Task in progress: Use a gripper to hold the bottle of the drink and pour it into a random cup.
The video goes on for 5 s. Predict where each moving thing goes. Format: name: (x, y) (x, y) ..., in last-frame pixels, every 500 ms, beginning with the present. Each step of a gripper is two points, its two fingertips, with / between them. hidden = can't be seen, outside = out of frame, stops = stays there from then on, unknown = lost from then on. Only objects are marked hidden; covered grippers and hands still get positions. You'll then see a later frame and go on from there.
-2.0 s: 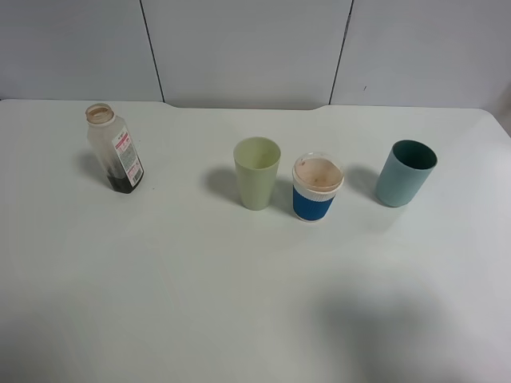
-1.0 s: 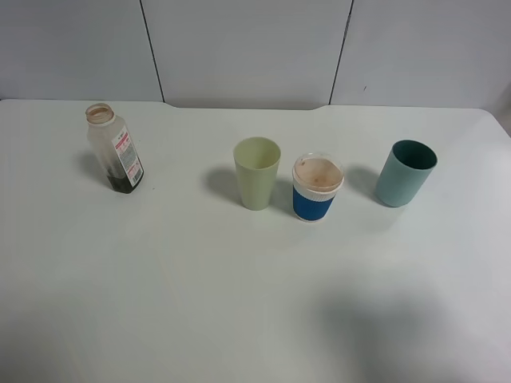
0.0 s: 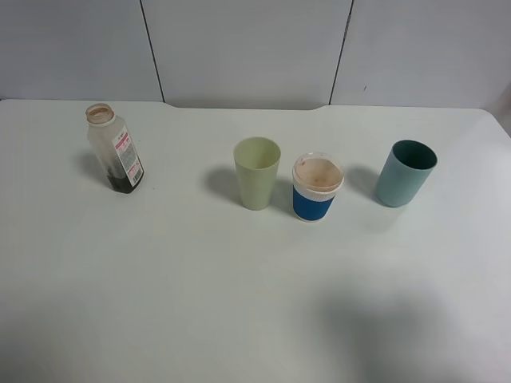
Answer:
black gripper: outside outside (28, 144)/(0, 139) (62, 174)/(27, 166) (95, 204)/(55, 194) (123, 220)/(77, 208) (125, 190)/(80, 181) (131, 172)/(86, 165) (148, 166)/(103, 159) (154, 163)/(114, 156) (149, 171)/(118, 161)

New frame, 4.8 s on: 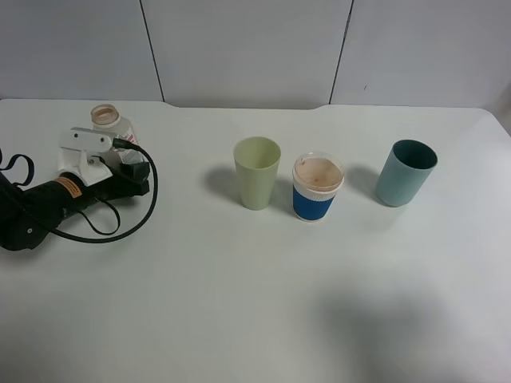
clear plastic drink bottle: (120, 149) (123, 150) (132, 138) (140, 127) (151, 128) (163, 138) (171, 137) (179, 136) (181, 139) (182, 145) (184, 148)
black gripper: (148, 170)/(117, 160) (150, 173)/(120, 161) (158, 167)/(126, 154) (165, 161)/(132, 148) (171, 165)/(139, 149) (176, 174)/(146, 154) (179, 170)/(151, 146) (183, 166)/(156, 139) (183, 168)/(159, 138) (183, 172)/(161, 140) (184, 174)/(165, 140)

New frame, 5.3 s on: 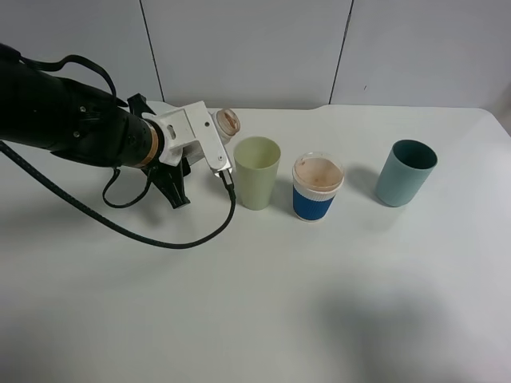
clear plastic drink bottle: (191, 144) (182, 142) (188, 134) (186, 136) (177, 136) (182, 124) (189, 130) (202, 124) (204, 120) (203, 116) (203, 113)
black gripper: (189, 171)/(173, 133) (180, 171)/(168, 129) (184, 160)/(175, 117) (179, 162)/(173, 117) (168, 160)/(166, 114) (174, 149)/(171, 102) (179, 154)/(179, 107) (191, 147)/(193, 101) (192, 142)/(198, 96) (190, 139)/(199, 92) (188, 135)/(200, 89)

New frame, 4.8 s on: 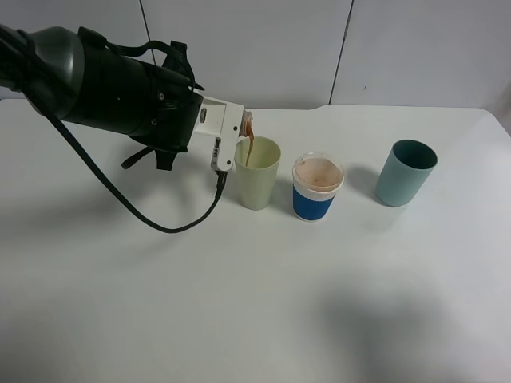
black gripper: (188, 136)/(199, 89) (189, 134)/(201, 89) (191, 132)/(204, 88) (189, 131)/(203, 87) (190, 130)/(203, 86) (182, 132)/(195, 87) (181, 130)/(193, 85) (183, 127)/(194, 83) (183, 126)/(194, 81) (182, 124)/(195, 79) (183, 122)/(197, 77)

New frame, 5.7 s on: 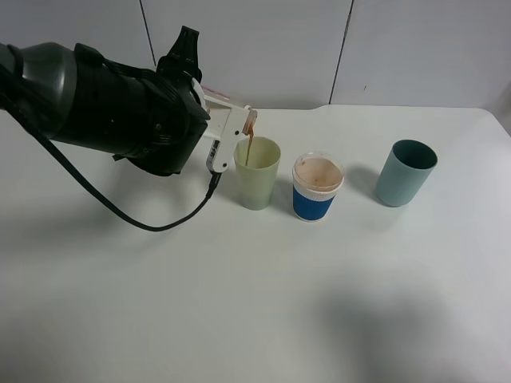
clear plastic drink bottle: (208, 103) (213, 99) (215, 95) (214, 93) (214, 93) (211, 89) (205, 82) (201, 72) (200, 60) (146, 12) (124, 22)
black gripper: (185, 119)/(201, 75) (189, 114)/(206, 71) (189, 110)/(209, 68) (189, 108)/(209, 66) (188, 108)/(208, 65) (190, 107)/(202, 62) (192, 107)/(189, 53) (196, 102)/(177, 46) (202, 92)/(168, 41) (162, 42)/(121, 12) (159, 52)/(112, 32)

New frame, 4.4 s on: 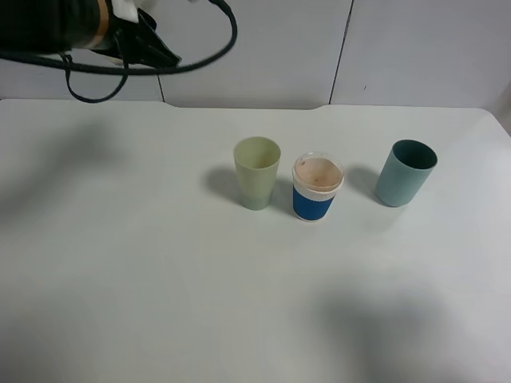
clear plastic drink bottle: (152, 10) (130, 17) (110, 43) (122, 89) (135, 141) (138, 153) stops
black gripper: (163, 40)/(124, 8) (161, 46)/(115, 24) (148, 75)/(104, 61) (156, 117)/(117, 105) (163, 163)/(130, 152) (164, 174)/(133, 164) (167, 176)/(130, 167) (167, 165)/(125, 161) (166, 142)/(121, 141) (158, 109)/(112, 113) (136, 51)/(86, 60)

